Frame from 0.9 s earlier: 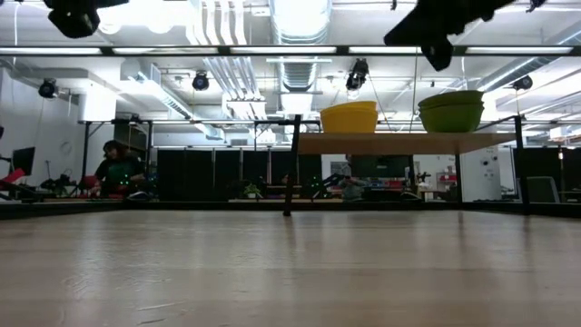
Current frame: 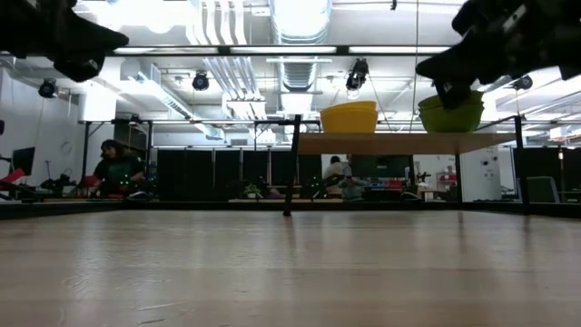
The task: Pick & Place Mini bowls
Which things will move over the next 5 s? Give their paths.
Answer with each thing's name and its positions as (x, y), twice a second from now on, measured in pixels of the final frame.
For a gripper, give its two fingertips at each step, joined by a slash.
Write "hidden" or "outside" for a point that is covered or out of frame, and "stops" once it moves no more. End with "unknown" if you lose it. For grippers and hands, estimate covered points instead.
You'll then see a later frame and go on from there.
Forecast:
robot's left gripper: (129, 47)/(129, 47) (129, 62)/(129, 62) (138, 60)/(138, 60) (140, 51)/(140, 51) (140, 52)/(140, 52) (140, 55)/(140, 55) (142, 62)/(142, 62) (134, 103)/(134, 103) (133, 118)/(133, 118) stops
robot's right gripper: (415, 67)/(415, 67) (439, 75)/(439, 76) (446, 64)/(446, 64) (449, 50)/(449, 50) (450, 52)/(450, 52) (465, 73)/(465, 74) stops

